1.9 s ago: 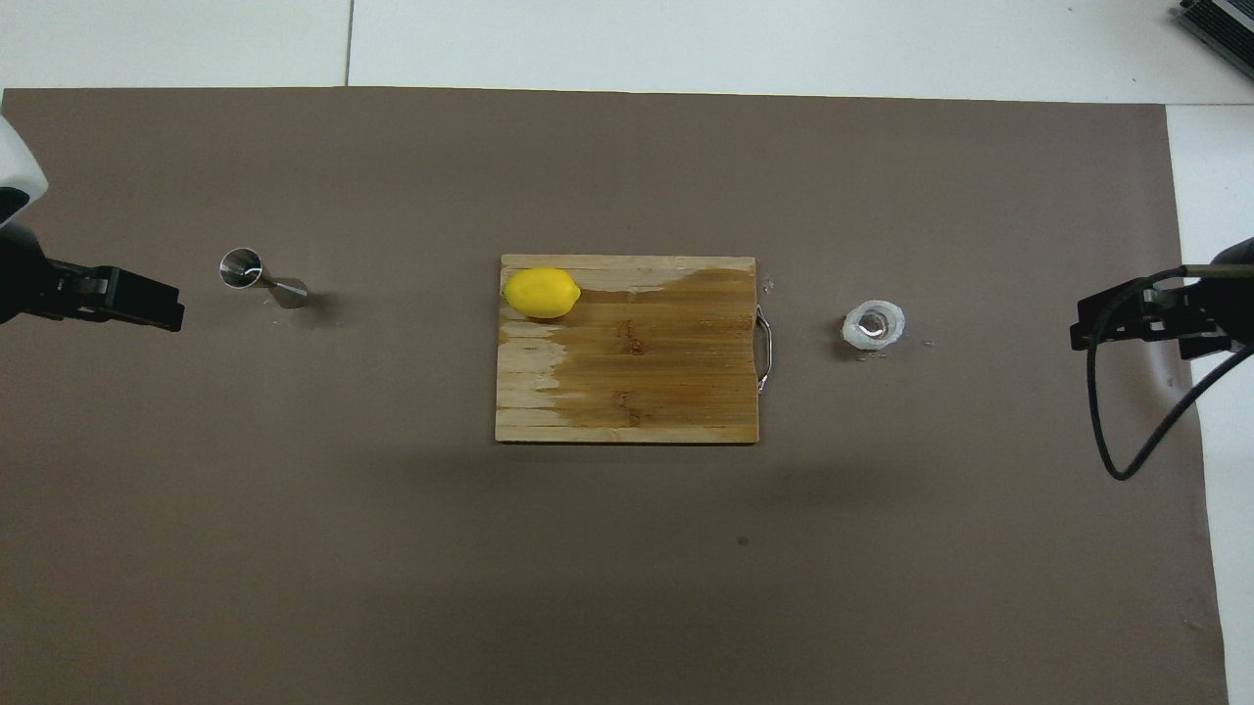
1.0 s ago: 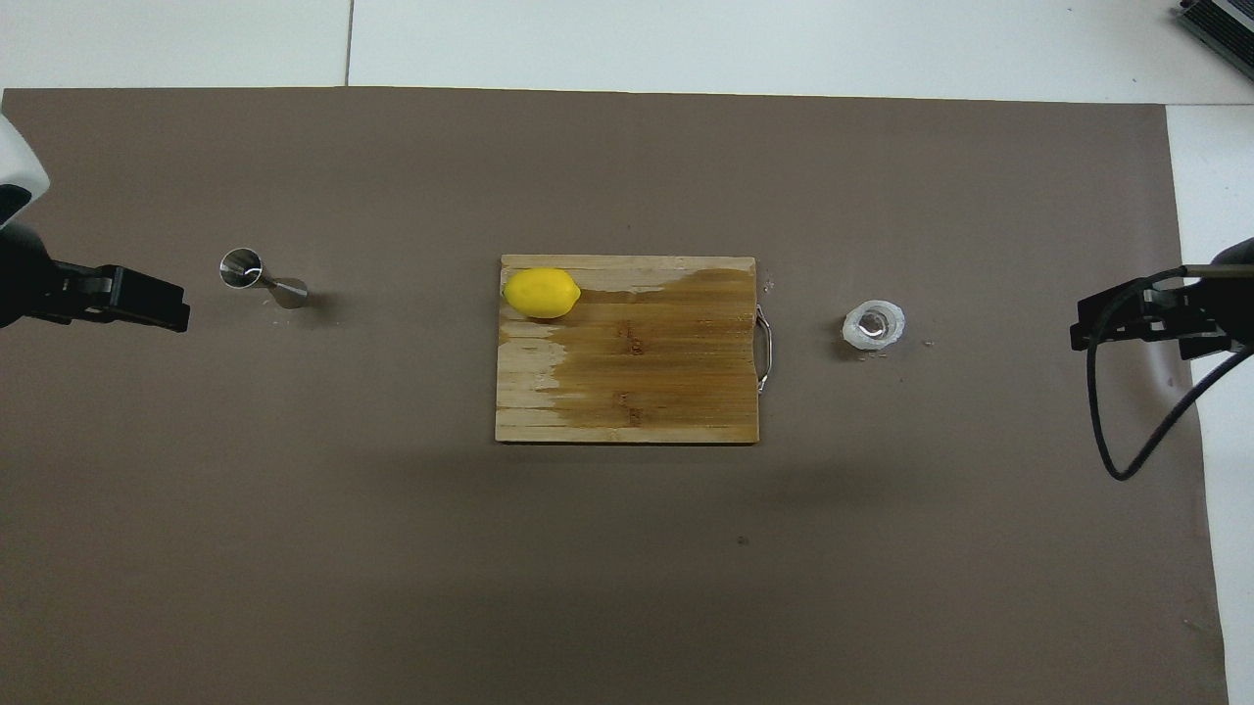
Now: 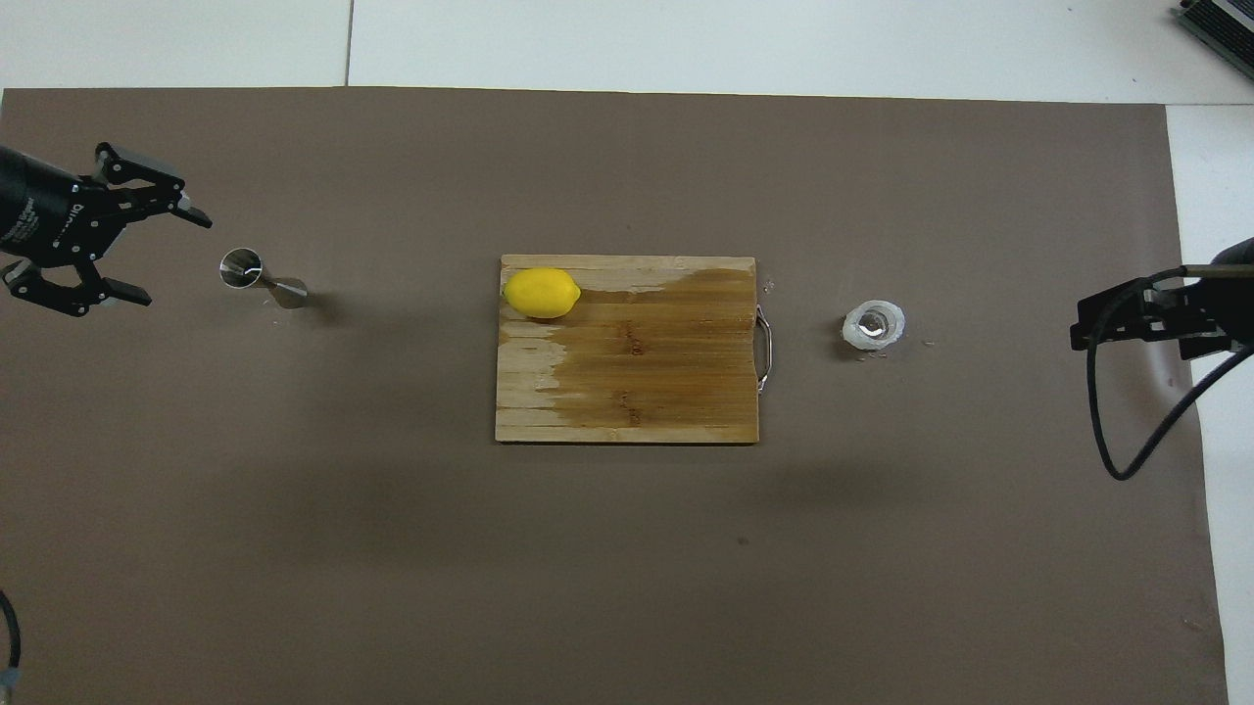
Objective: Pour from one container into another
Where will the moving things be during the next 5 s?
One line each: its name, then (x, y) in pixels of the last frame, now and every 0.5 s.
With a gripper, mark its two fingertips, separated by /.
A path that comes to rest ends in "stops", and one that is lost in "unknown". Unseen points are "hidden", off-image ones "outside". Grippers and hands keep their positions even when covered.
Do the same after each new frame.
steel jigger: (261, 278) (261, 278) (261, 278) (261, 278) (261, 278) (261, 279) (262, 284) (274, 282) (376, 290) (500, 305) (562, 316)
robot's left gripper: (182, 195)/(146, 275) (176, 183)/(166, 258) (188, 195)/(197, 265) (230, 231)/(242, 295) (260, 254)/(273, 319) (262, 256)/(274, 316) (268, 277)/(272, 294) (281, 271)/(285, 288) (400, 278)/(399, 297) (516, 303)/(513, 322) (598, 327)/(596, 346)

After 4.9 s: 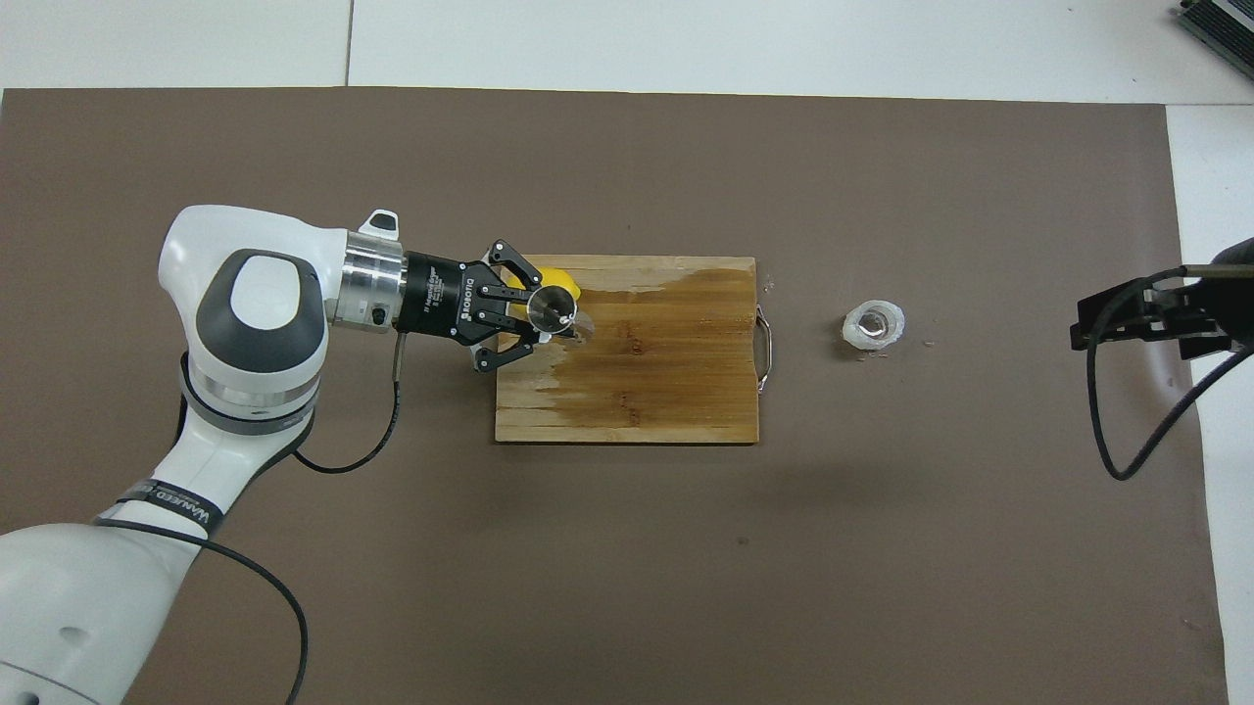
steel jigger: (558, 313) (584, 336) (603, 354) stops
robot's left gripper: (593, 322)/(592, 341) (605, 338)/(604, 356) (605, 344)/(605, 361) (602, 344)/(602, 371) (558, 328)/(547, 400) (502, 317)/(468, 385) (430, 307)/(374, 359) (347, 334)/(268, 355) (284, 334)/(197, 335) (157, 307)/(57, 303) (165, 324)/(62, 316)
robot's right gripper: (1183, 347)/(1079, 338) (1187, 353)/(1083, 344) (1198, 358)/(1095, 353) (1222, 354)/(1120, 358) (1228, 342)/(1144, 366) (1206, 334)/(1162, 406) (1101, 339)/(1107, 427) (1011, 299)/(1015, 374) (935, 290)/(932, 358) (895, 288)/(895, 357) (875, 289)/(876, 355)

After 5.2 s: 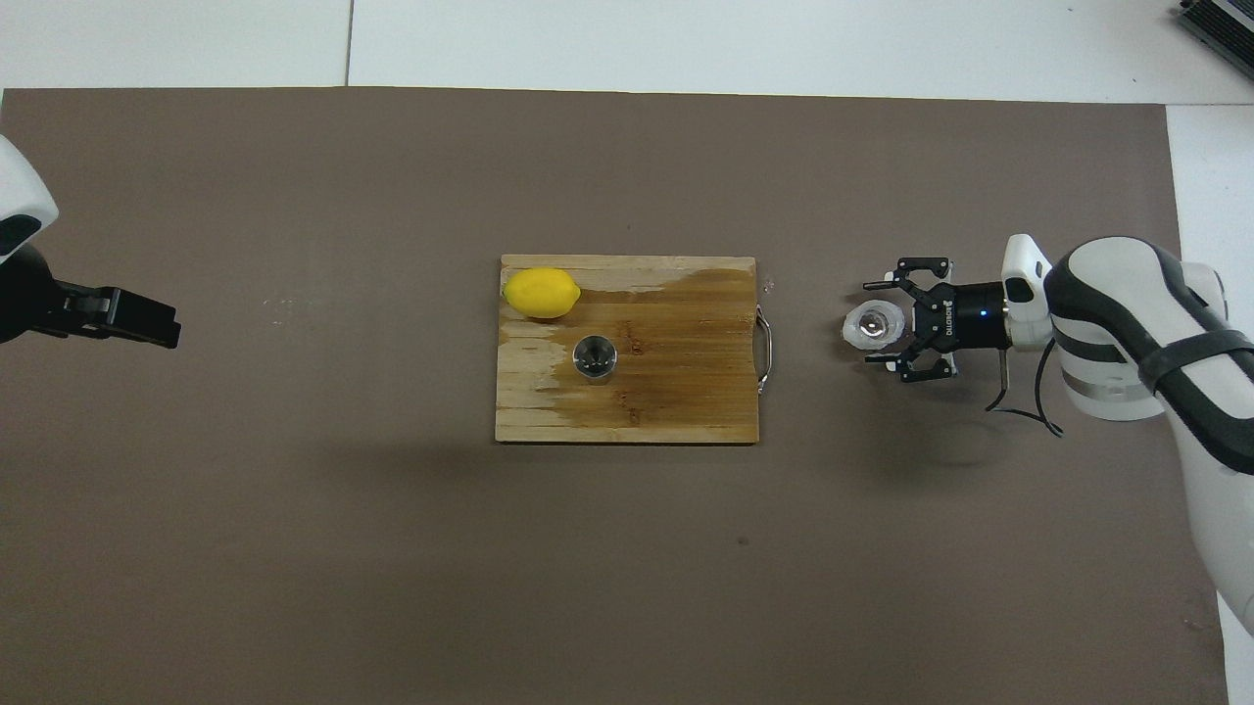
small clear glass cup: (872, 325) (871, 322) (842, 310) (804, 291) (737, 290) (662, 321) (630, 341) (625, 345) (624, 342) (613, 331) (595, 326)
robot's right gripper: (866, 288)/(867, 354) (842, 302)/(843, 337) (795, 295)/(795, 315) (755, 282)/(752, 301) (668, 294)/(664, 312) (647, 320)/(643, 338) (634, 332)/(632, 351) (633, 333)/(630, 352) (633, 333)/(631, 352) (622, 310)/(620, 330) (594, 313)/(591, 333)

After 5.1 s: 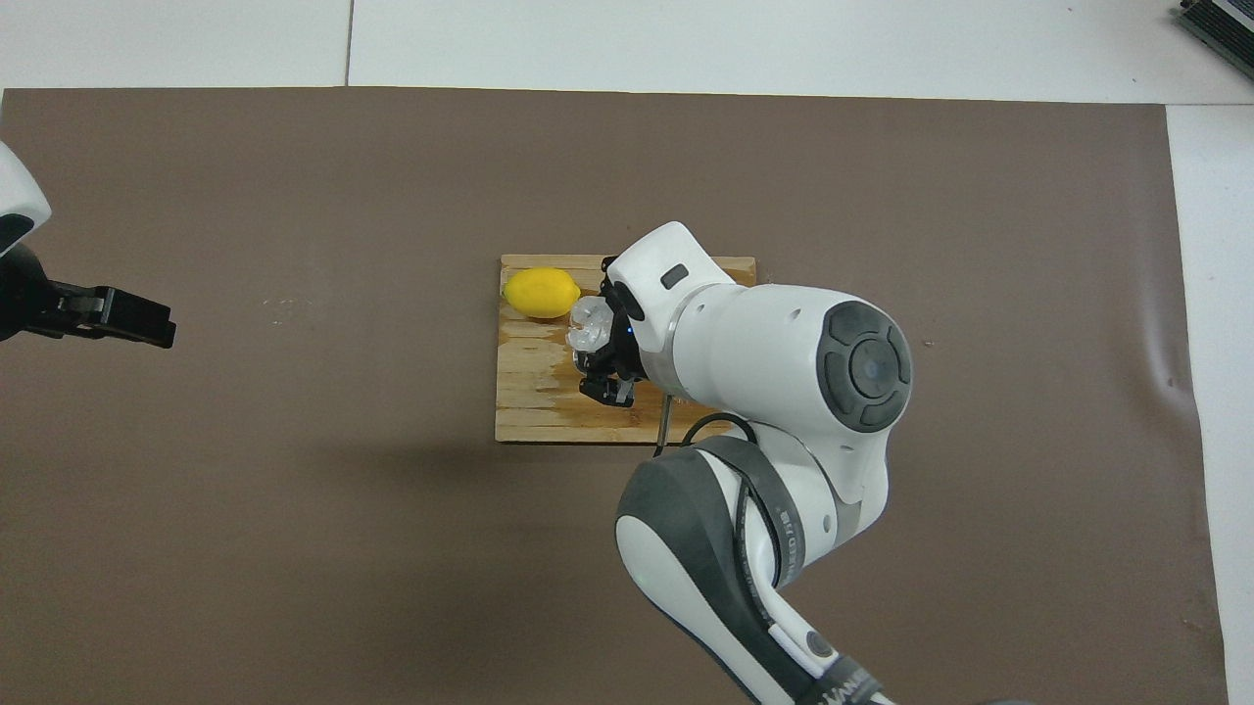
small clear glass cup: (592, 325) (677, 285) (873, 278) (890, 299) (874, 319) (866, 335) stops
robot's right gripper: (591, 312)/(587, 333) (662, 276)/(658, 296) (827, 274)/(826, 294) (850, 300)/(850, 317) (835, 313)/(835, 329) (829, 330)/(829, 347) (843, 305)/(842, 371) (901, 307)/(909, 376) (979, 314)/(973, 386) (986, 342)/(945, 393) (1008, 356)/(932, 379)

